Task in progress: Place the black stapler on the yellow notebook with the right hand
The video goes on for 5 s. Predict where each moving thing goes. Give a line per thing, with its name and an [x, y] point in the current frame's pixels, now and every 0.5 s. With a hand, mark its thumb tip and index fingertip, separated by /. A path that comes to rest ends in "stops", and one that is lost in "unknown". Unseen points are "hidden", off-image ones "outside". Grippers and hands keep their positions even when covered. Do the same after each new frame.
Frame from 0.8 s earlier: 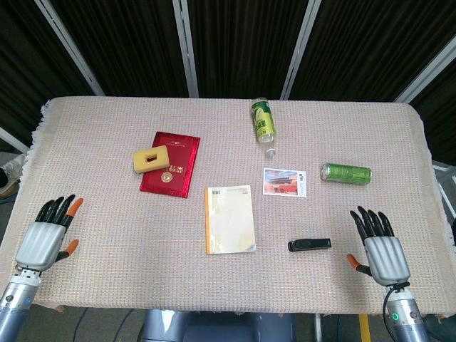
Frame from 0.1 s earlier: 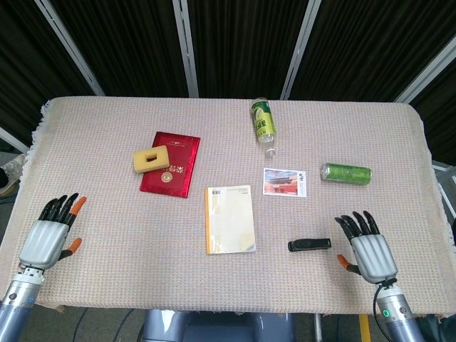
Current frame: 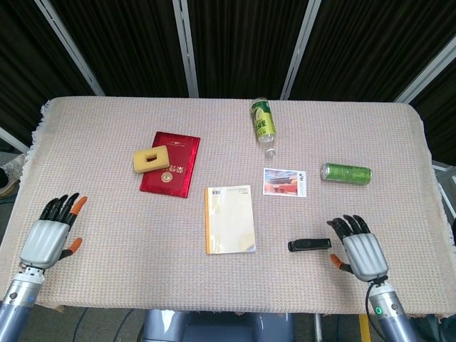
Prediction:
black stapler: [310, 244] [310, 244] [310, 247] [309, 248] [306, 247] [292, 245] [256, 245] [229, 242] [222, 235] [226, 233] [230, 232]
right robot hand: [331, 255]/[327, 222] [315, 256]/[310, 231] [311, 255]/[310, 237] [309, 255]/[310, 240] [307, 255]/[307, 239] [294, 254]/[291, 237] [258, 254]/[252, 237] [231, 252]/[223, 235] [224, 244]/[216, 228] [228, 241]/[220, 225] [232, 242]/[221, 219]

